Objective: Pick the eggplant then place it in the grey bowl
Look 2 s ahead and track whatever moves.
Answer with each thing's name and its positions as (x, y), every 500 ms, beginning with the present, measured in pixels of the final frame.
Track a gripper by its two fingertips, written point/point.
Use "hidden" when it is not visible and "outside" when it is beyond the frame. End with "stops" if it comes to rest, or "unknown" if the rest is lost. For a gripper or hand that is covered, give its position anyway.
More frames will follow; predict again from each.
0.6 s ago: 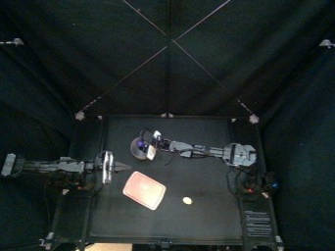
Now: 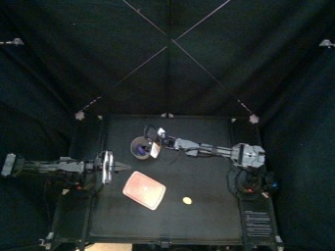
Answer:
right gripper: (144, 140)/(139, 152) (175, 145)/(172, 156) (201, 154)/(202, 166) (205, 160)/(206, 171) (205, 160)/(205, 172)

